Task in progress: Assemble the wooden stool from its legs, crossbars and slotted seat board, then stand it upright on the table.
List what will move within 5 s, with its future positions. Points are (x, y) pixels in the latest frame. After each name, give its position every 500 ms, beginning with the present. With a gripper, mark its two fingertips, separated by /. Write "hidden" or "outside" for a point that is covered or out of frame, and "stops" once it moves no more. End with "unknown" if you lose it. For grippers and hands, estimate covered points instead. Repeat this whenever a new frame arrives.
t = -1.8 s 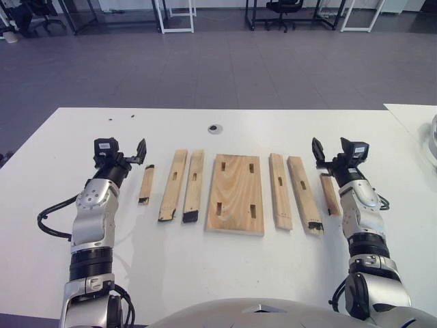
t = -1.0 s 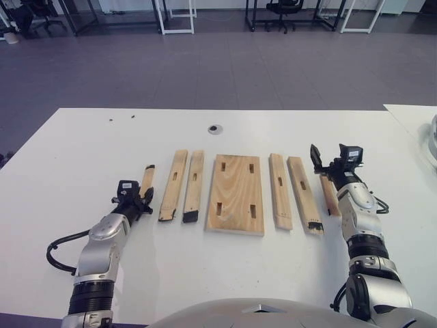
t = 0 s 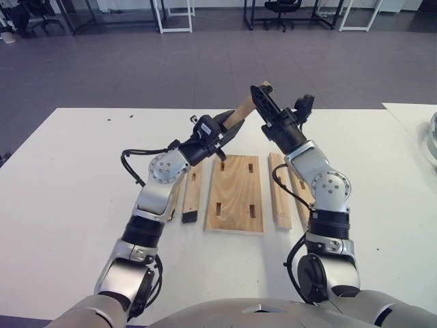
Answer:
short wooden crossbar: (246, 109) (277, 139) (302, 165) (299, 169) (296, 168) (294, 169) (295, 168) (281, 153) (268, 138) (255, 129) (207, 142)
slotted wooden leg: (280, 191) (280, 191) (280, 191) (283, 191) (287, 191) (287, 191) (287, 191) (268, 172) (248, 153) (231, 140) (179, 153)
slotted wooden leg with black tape: (305, 195) (305, 195) (305, 195) (305, 195) (308, 195) (312, 195) stops
left gripper: (235, 110)/(244, 120) (206, 117)/(221, 128) (182, 123)/(202, 133) (178, 124)/(199, 132) (178, 125)/(198, 133) (176, 123)/(197, 131) (173, 118)/(195, 126) (188, 114)/(205, 119) (203, 110)/(215, 112) (214, 111)/(221, 110) (158, 133)/(165, 128)
right gripper: (251, 86)/(268, 85) (282, 118)/(295, 121) (306, 145)/(317, 150) (301, 148)/(311, 151) (290, 156)/(302, 155) (282, 177)/(302, 174) (279, 196)/(302, 189) (263, 181)/(284, 171) (247, 166)/(265, 154) (234, 156)/(249, 141) (259, 189)/(276, 170)

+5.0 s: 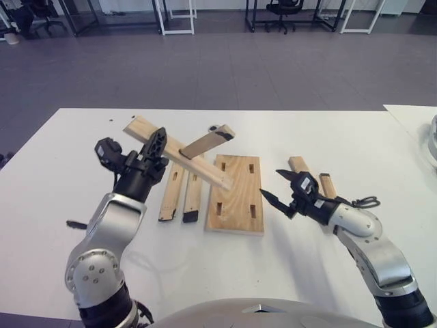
short wooden crossbar: (207, 142) (202, 173) (229, 185) (245, 184) (261, 183) stops
slotted wooden leg: (179, 153) (175, 182) (192, 176) (208, 177) (223, 177) stops
slotted wooden leg with black tip: (194, 186) (194, 186) (194, 186) (194, 186) (194, 186) (194, 186) (195, 185) (197, 183) (199, 181) (199, 176) (208, 147)
slotted wooden seat board: (236, 194) (235, 195) (233, 195) (242, 193) (251, 191) stops
left gripper: (158, 133)/(165, 128) (156, 163)/(163, 158) (179, 158)/(195, 153) (196, 152)/(221, 152) (212, 146)/(247, 150) (159, 146)/(192, 149) (184, 193)/(208, 195) (184, 192)/(207, 194) (184, 190)/(207, 192) (184, 185)/(204, 187) (191, 159)/(208, 164)
right gripper: (259, 189)/(276, 170) (264, 221)/(277, 202) (256, 225)/(268, 204) (274, 190)/(292, 174) (293, 156)/(316, 145) (302, 155)/(326, 147) (289, 161)/(311, 154) (282, 156)/(304, 149) (276, 152)/(296, 145) (273, 150)/(292, 144) (270, 127)/(286, 125)

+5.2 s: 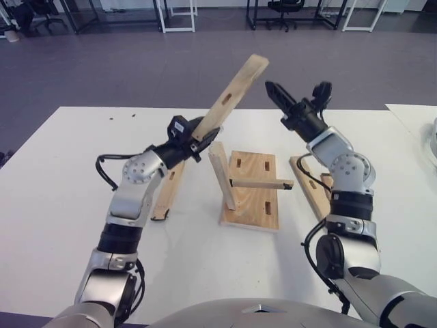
short wooden crossbar: (261, 183) (261, 183) (261, 183) (261, 183) (277, 179) (280, 186) (284, 204) (288, 204) (263, 193) (253, 190) (261, 193)
slotted wooden leg: (223, 177) (223, 177) (223, 177) (223, 177) (241, 176) (250, 194) (264, 228) (268, 224) (232, 195) (216, 181) (224, 187)
slotted wooden leg with black tip: (227, 102) (251, 99) (285, 110) (310, 163) (324, 176) (312, 172) (307, 174) (313, 183) (297, 186) (293, 189) (302, 189)
slotted wooden seat board: (251, 191) (251, 191) (251, 191) (251, 191) (261, 188) (254, 198) (243, 217) (251, 215) (246, 202) (247, 195) (252, 197)
left gripper: (206, 117)/(221, 128) (223, 111)/(236, 127) (215, 105)/(234, 126) (195, 150)/(221, 165) (199, 164)/(228, 177) (226, 161)/(255, 176) (224, 171)/(251, 193) (192, 175)/(214, 202) (178, 170)/(202, 192) (175, 163)/(204, 179) (182, 160)/(217, 167)
right gripper: (266, 82)/(277, 83) (270, 53)/(284, 55) (307, 74)/(319, 77) (329, 129)/(340, 134) (334, 142)/(346, 147) (301, 151)/(320, 151) (281, 175)/(308, 167) (302, 188)/(327, 175) (294, 191)/(318, 180) (298, 178)/(323, 173) (311, 155)/(341, 155)

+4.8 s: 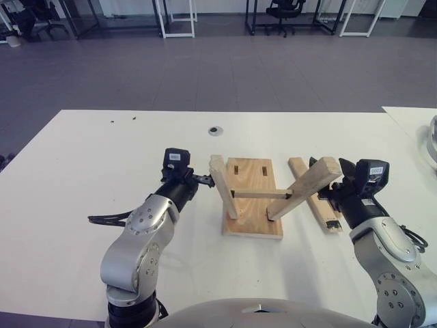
short wooden crossbar: (262, 194) (260, 192) (259, 191) (258, 194) (246, 205) (239, 213) (238, 195) (205, 154) (232, 140) (238, 137) (238, 137)
slotted wooden leg: (224, 188) (224, 185) (224, 184) (222, 186) (210, 191) (206, 189) (212, 175) (184, 165) (249, 139) (266, 132) (266, 132)
slotted wooden leg with black tip: (302, 189) (301, 188) (299, 187) (298, 188) (287, 208) (279, 228) (270, 208) (218, 132) (213, 132) stops
slotted wooden leg with black tape: (315, 194) (315, 194) (315, 194) (313, 194) (314, 194) (317, 195) (322, 197) (329, 203) (330, 203) (329, 203) (322, 204)
slotted wooden seat board: (252, 197) (251, 196) (250, 196) (249, 196) (245, 206) (249, 215) (258, 210) (238, 198) (239, 195) stops
left gripper: (183, 159)/(218, 167) (181, 161)/(215, 167) (183, 156)/(217, 163) (203, 124)/(239, 140) (178, 152)/(205, 176) (168, 195)/(183, 224) (206, 184)/(214, 217) (174, 150)/(183, 179) (196, 155)/(207, 182) (194, 167)/(210, 192) (188, 167)/(207, 191)
right gripper: (311, 157)/(339, 158) (313, 151)/(342, 150) (311, 143)/(341, 138) (296, 122)/(320, 116) (269, 158)/(284, 146) (262, 194)/(270, 177) (290, 178)/(297, 162) (277, 177)/(288, 161) (271, 182)/(284, 166) (320, 183)/(340, 179) (328, 189)/(349, 187)

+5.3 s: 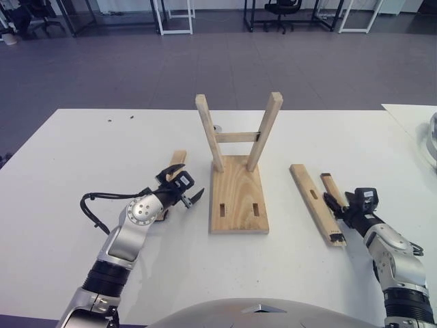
short wooden crossbar: (335, 193) (335, 193) (255, 88) (219, 112) (182, 136) (145, 159) (151, 160) (157, 162) (144, 163) (137, 161) (128, 169)
slotted wooden leg: (170, 185) (170, 185) (170, 185) (170, 185) (170, 185) (170, 185) (169, 186) (168, 186) (147, 185) (142, 184) (135, 192)
left gripper: (185, 165)/(204, 188) (193, 131)/(222, 143) (240, 57)/(249, 56) (203, 85)/(212, 84) (167, 112)/(176, 113) (130, 139)/(140, 141) (139, 142)/(149, 143) (148, 145)/(157, 145) (137, 149)/(146, 148) (135, 174)/(146, 172) (130, 186)/(149, 192)
right gripper: (324, 193)/(345, 191) (328, 193)/(340, 191) (248, 96)/(262, 83) (260, 119)/(276, 109) (273, 142)/(289, 134) (285, 165)/(303, 160) (283, 168)/(301, 161) (280, 170)/(298, 162) (278, 169)/(296, 161) (275, 160)/(294, 151) (272, 160)/(291, 150)

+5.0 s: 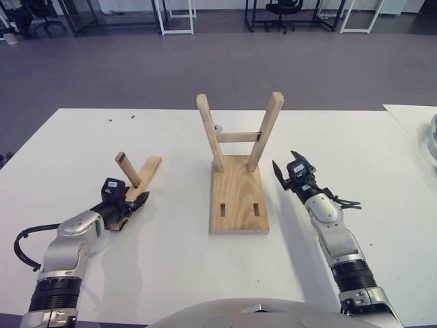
short wooden crossbar: (238, 137) (238, 137) (238, 137) (239, 137) (240, 137) (239, 138) (240, 138) (244, 137) (250, 133) stops
short wooden crossbar: (128, 169) (125, 155) (122, 141) (171, 140) (198, 147) (257, 170) (290, 177) (285, 168) (270, 178) stops
slotted wooden leg: (266, 132) (266, 132) (266, 132) (267, 132) (267, 133) (266, 133) (267, 131) (270, 128) (274, 126) stops
slotted wooden leg with black tip: (211, 133) (211, 133) (211, 133) (212, 133) (212, 133) (212, 134) (214, 134) (218, 135) (225, 133) stops
slotted wooden leg: (135, 192) (145, 177) (154, 163) (197, 154) (220, 156) (279, 180) (316, 187) (318, 174) (307, 169) stops
slotted wooden seat board: (239, 194) (239, 194) (239, 194) (239, 194) (239, 194) (239, 194) (243, 193) (251, 192) (257, 188) stops
left gripper: (130, 186)/(149, 192) (136, 174)/(153, 182) (143, 163)/(158, 173) (180, 157)/(194, 171) (200, 159)/(214, 175) (186, 171)/(204, 190) (175, 175)/(198, 197) (177, 170)/(203, 193) (179, 164)/(206, 187) (180, 160)/(206, 181) (176, 152)/(204, 171)
right gripper: (272, 160)/(291, 150) (267, 145)/(282, 140) (262, 130)/(272, 130) (245, 124)/(255, 126) (240, 123)/(251, 126) (301, 147)/(312, 151) (338, 153)/(350, 158) (334, 138)/(345, 142) (306, 139)/(319, 139) (316, 93)/(343, 94) (296, 191)/(324, 189)

